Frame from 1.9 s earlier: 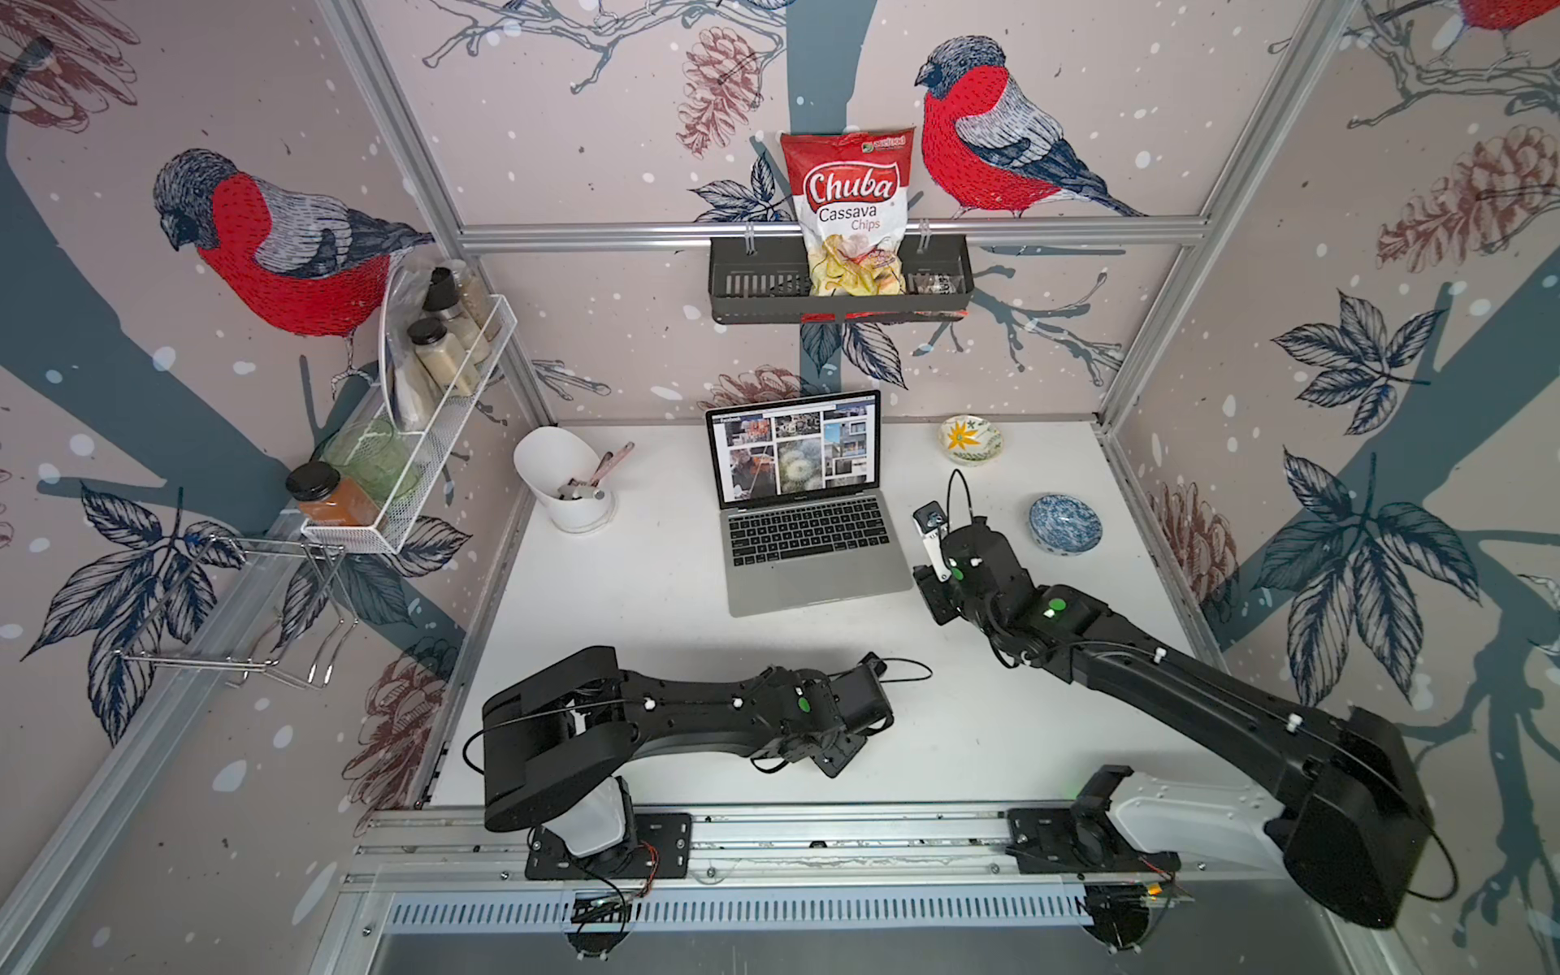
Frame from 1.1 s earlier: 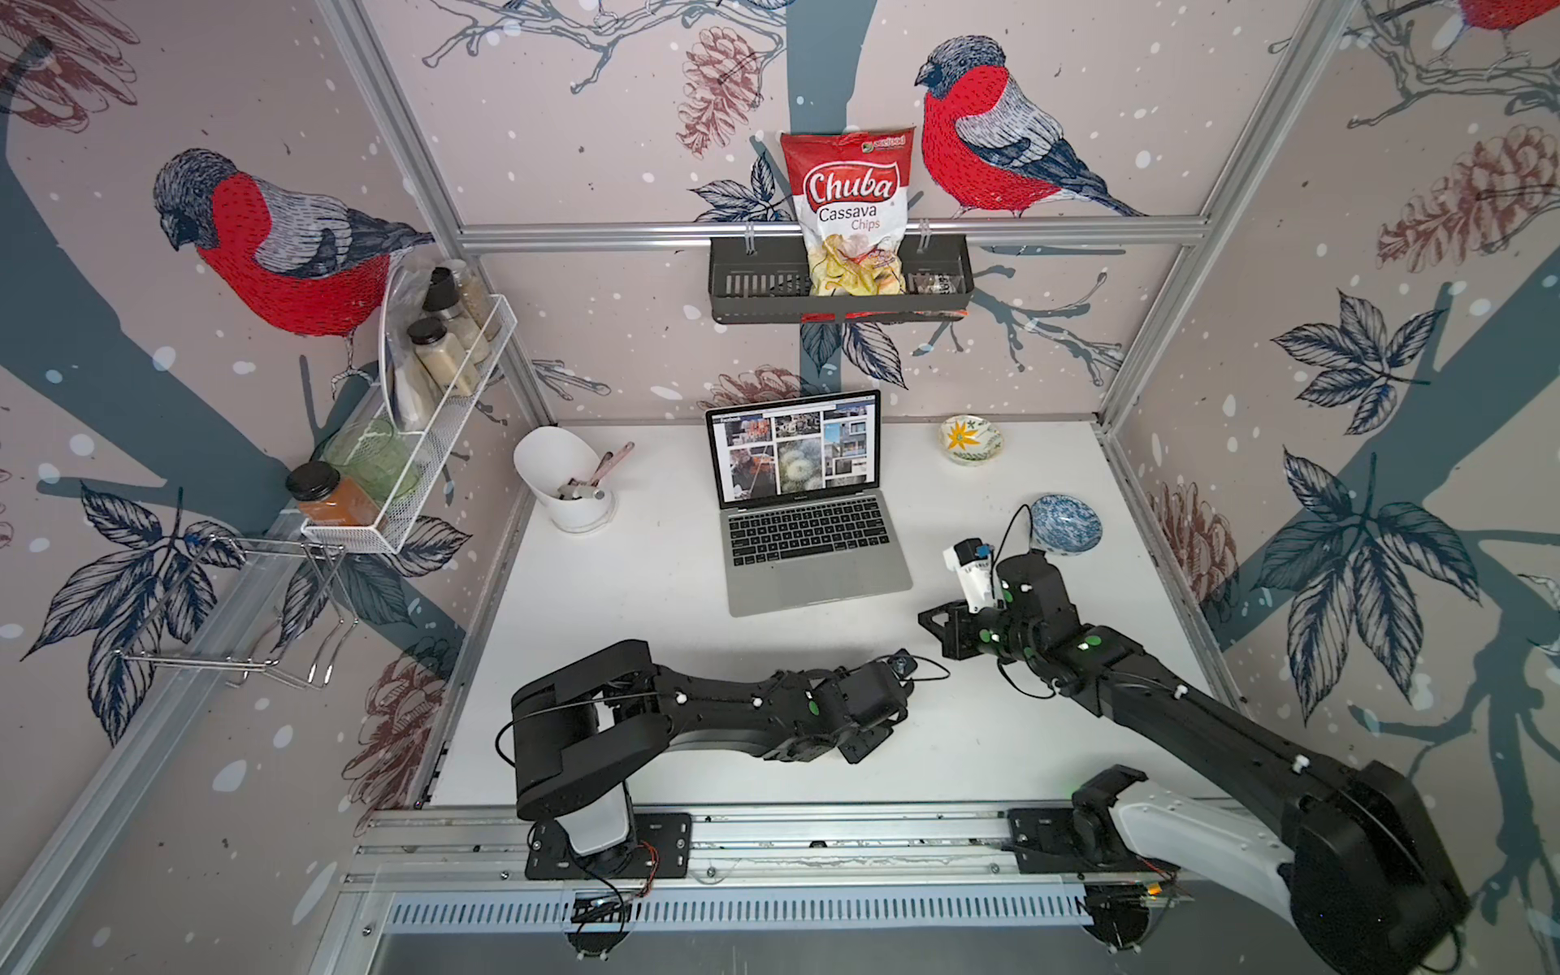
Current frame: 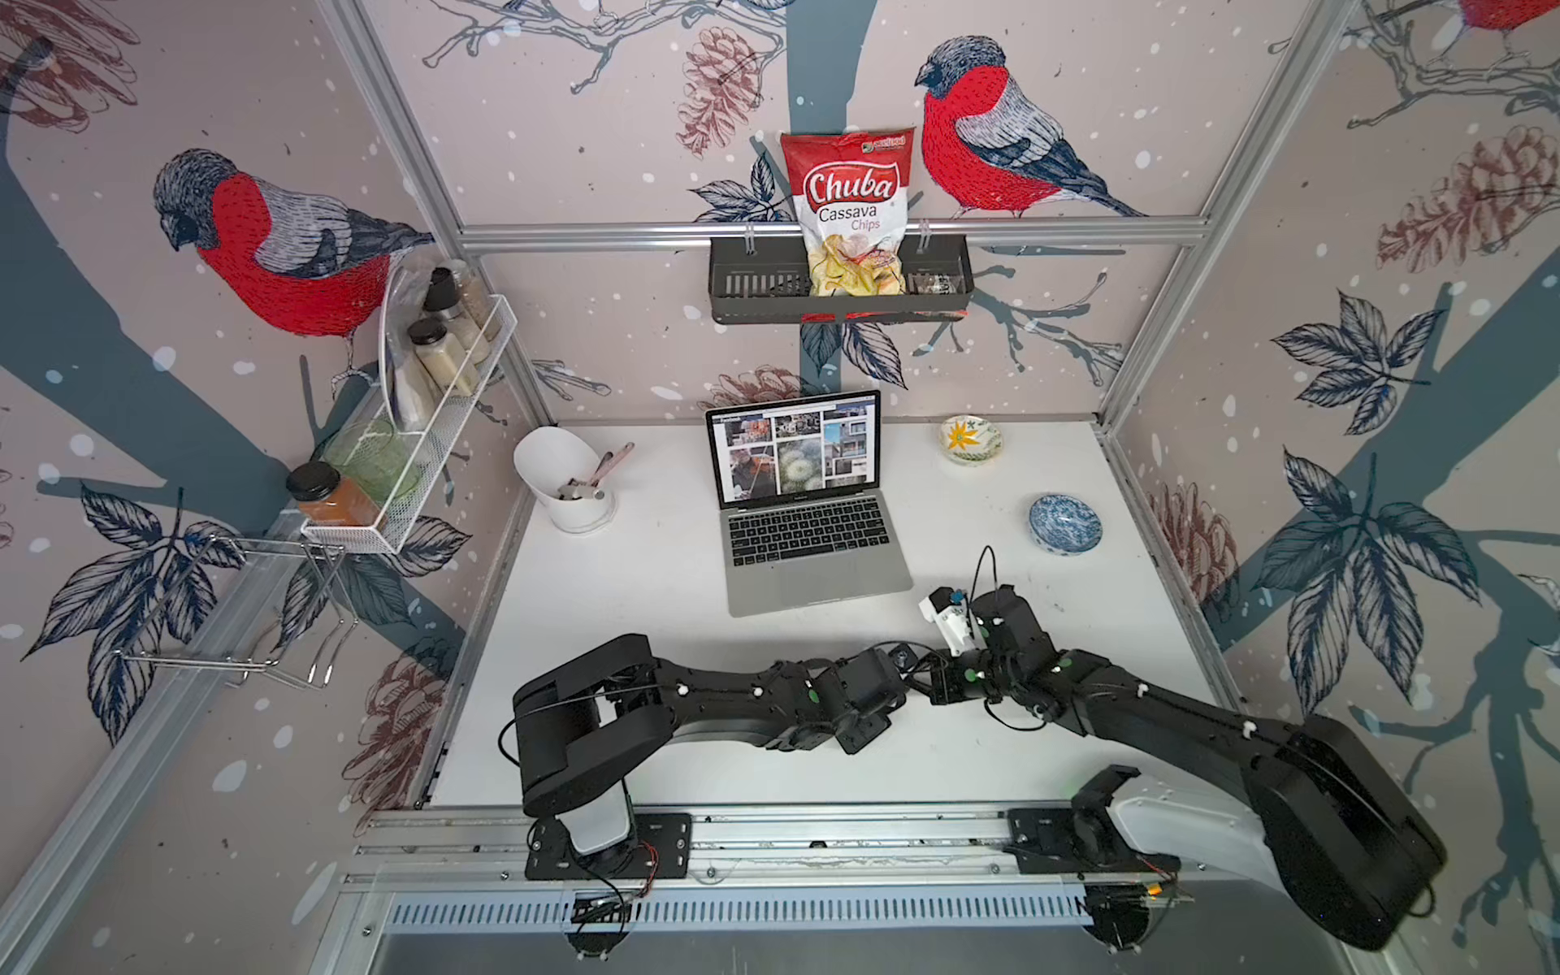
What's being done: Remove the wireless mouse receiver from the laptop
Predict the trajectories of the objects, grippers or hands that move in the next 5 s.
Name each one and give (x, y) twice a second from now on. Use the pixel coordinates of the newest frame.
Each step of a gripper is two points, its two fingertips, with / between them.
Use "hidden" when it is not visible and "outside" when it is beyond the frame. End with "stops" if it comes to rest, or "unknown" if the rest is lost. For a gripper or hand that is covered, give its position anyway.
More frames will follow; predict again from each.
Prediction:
robot's right gripper: (903, 677)/(904, 677) (894, 664)/(895, 664) (894, 665)/(895, 665) (893, 663)/(894, 663) (890, 666)/(890, 666) (892, 673)/(893, 673) (899, 657)/(899, 657) (913, 647)/(915, 647) (899, 662)/(901, 662) stops

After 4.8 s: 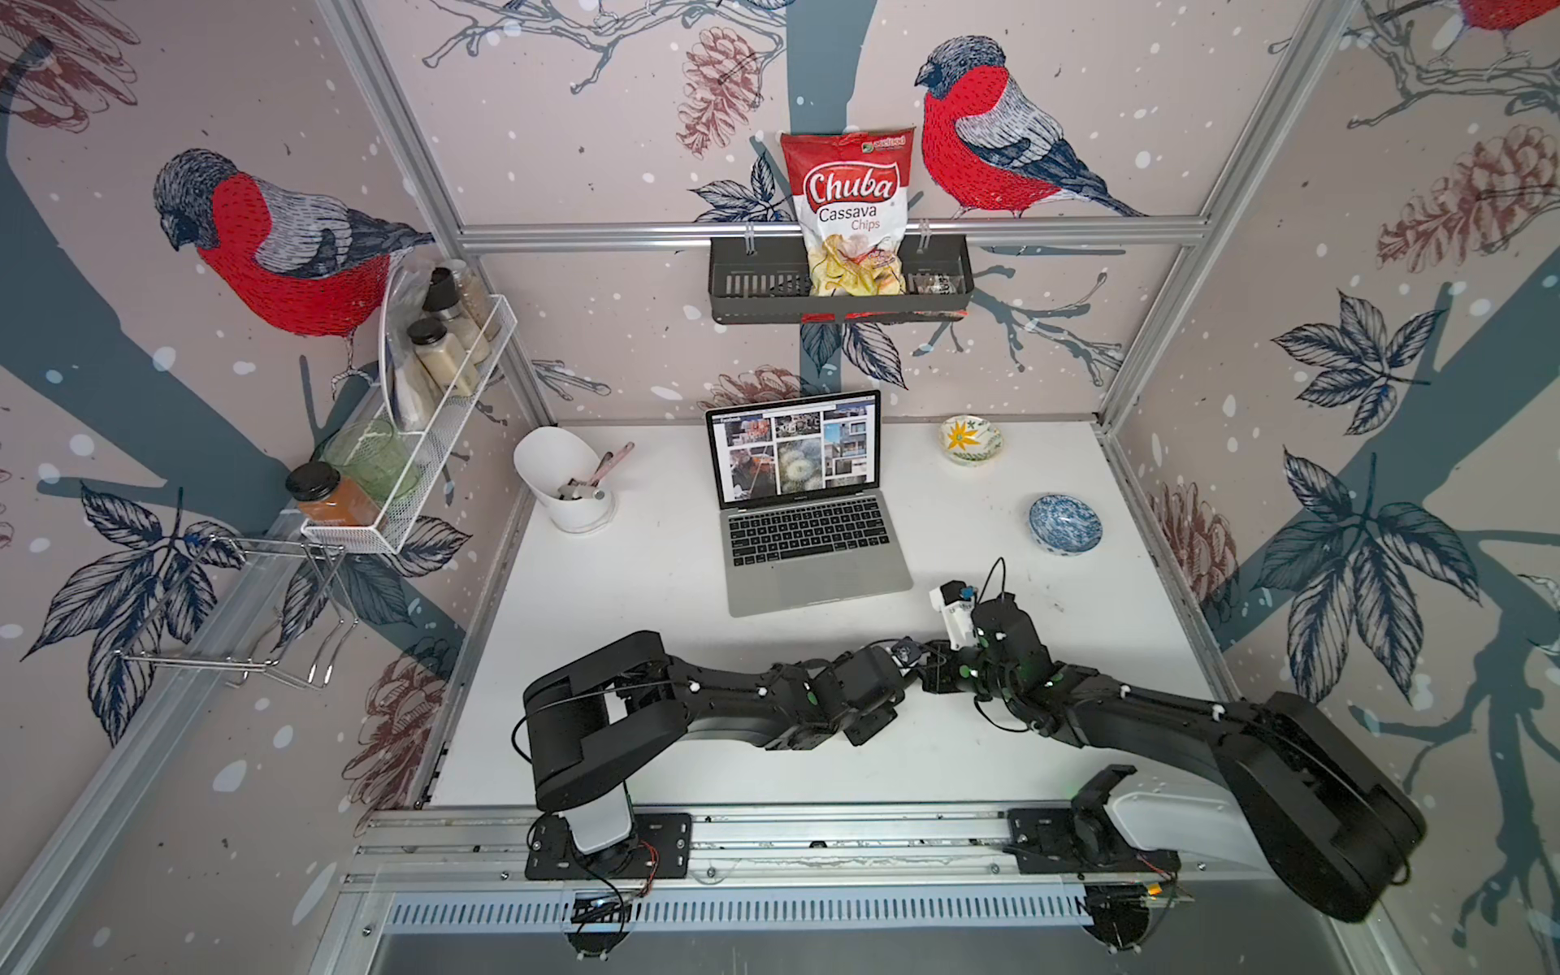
black wireless mouse: (870, 717) (870, 717) (870, 717) (879, 714) (878, 714) (863, 685) (849, 660) (856, 668) stops
robot's left gripper: (860, 675)/(884, 709) (860, 675)/(884, 709) (859, 675)/(883, 709) (870, 672)/(895, 708) (872, 675)/(895, 708) (848, 656)/(871, 688) (834, 636)/(857, 666) (849, 650)/(871, 681) (861, 665)/(880, 697) (867, 667)/(886, 698) (848, 635)/(881, 682)
robot's right gripper: (904, 657)/(904, 657) (899, 654)/(900, 654) (908, 618)/(921, 616) (945, 610)/(974, 607) (960, 595)/(990, 591) (960, 579)/(1000, 560) (932, 653)/(953, 606) (909, 713)/(903, 667) (895, 690)/(890, 649) (887, 675)/(885, 661) (880, 670)/(879, 657)

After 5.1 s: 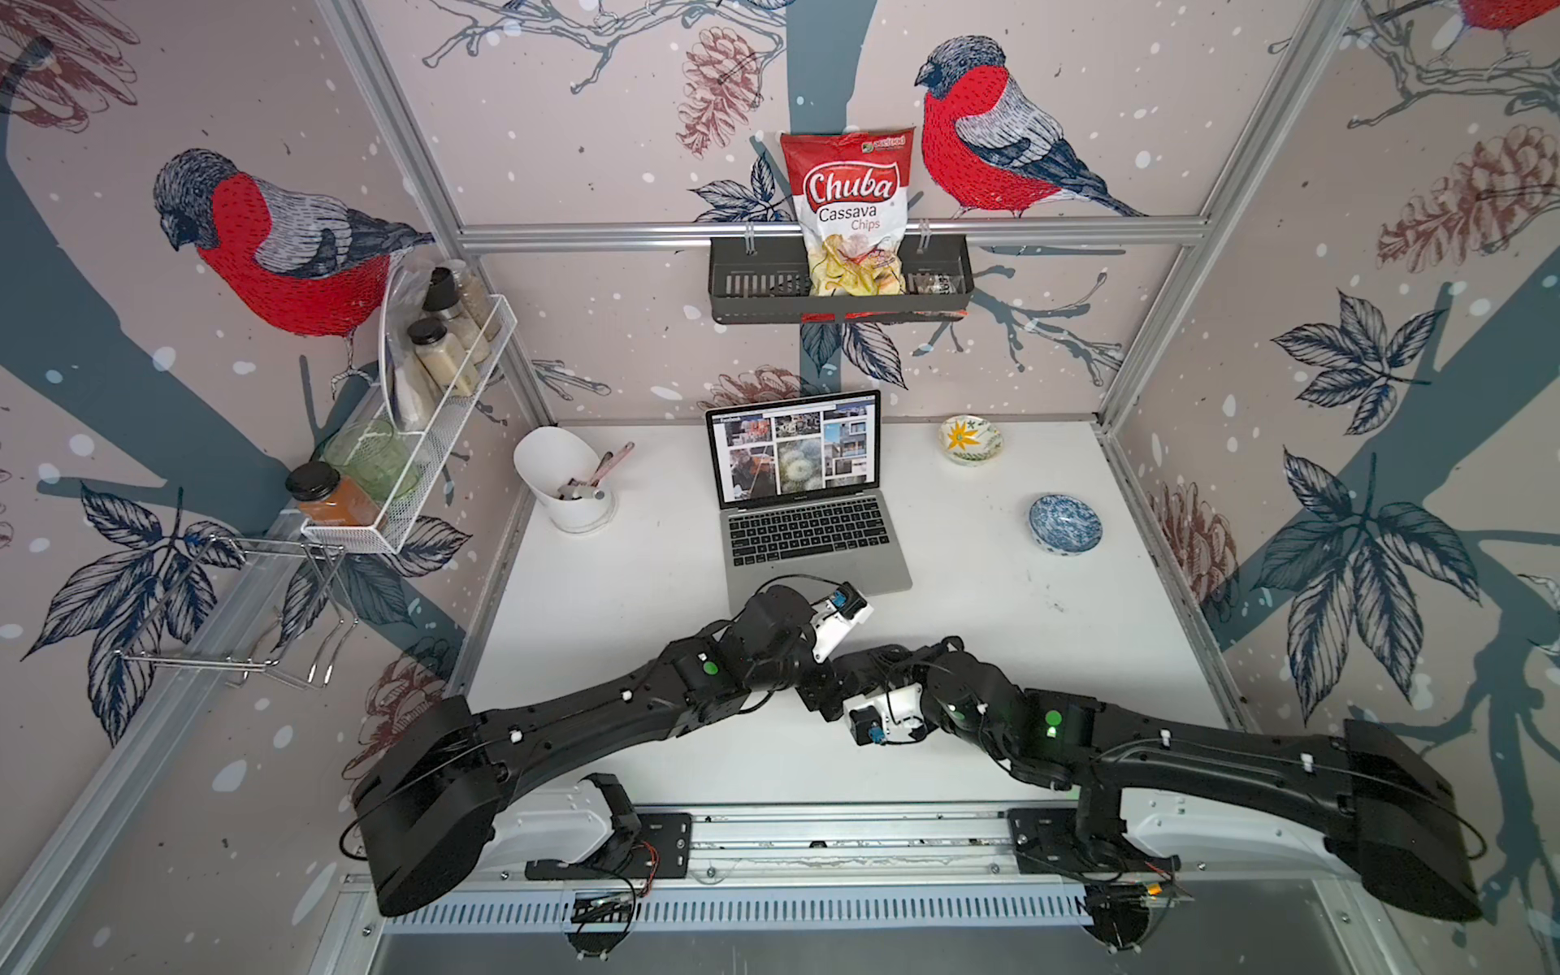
black wireless mouse: (856, 675) hidden (929, 558) (940, 567) (948, 574) (956, 574) stops
robot's left gripper: (840, 629)/(876, 678) (818, 586)/(865, 632) (735, 551)/(800, 572) (701, 562)/(769, 575) (707, 565)/(773, 579) (714, 566)/(778, 583) (713, 570)/(777, 585) (614, 541)/(682, 527) (580, 572)/(645, 558) (603, 548)/(665, 544) (607, 549)/(668, 546)
robot's right gripper: (877, 669)/(876, 656) (892, 679)/(892, 664) (924, 569)/(934, 561) (938, 566)/(946, 567) (947, 577)/(955, 580) (953, 576)/(973, 583) (946, 568)/(993, 580) (984, 506)/(1047, 508) (1045, 566)/(1107, 582) (1044, 536)/(1104, 552) (1042, 536)/(1103, 552)

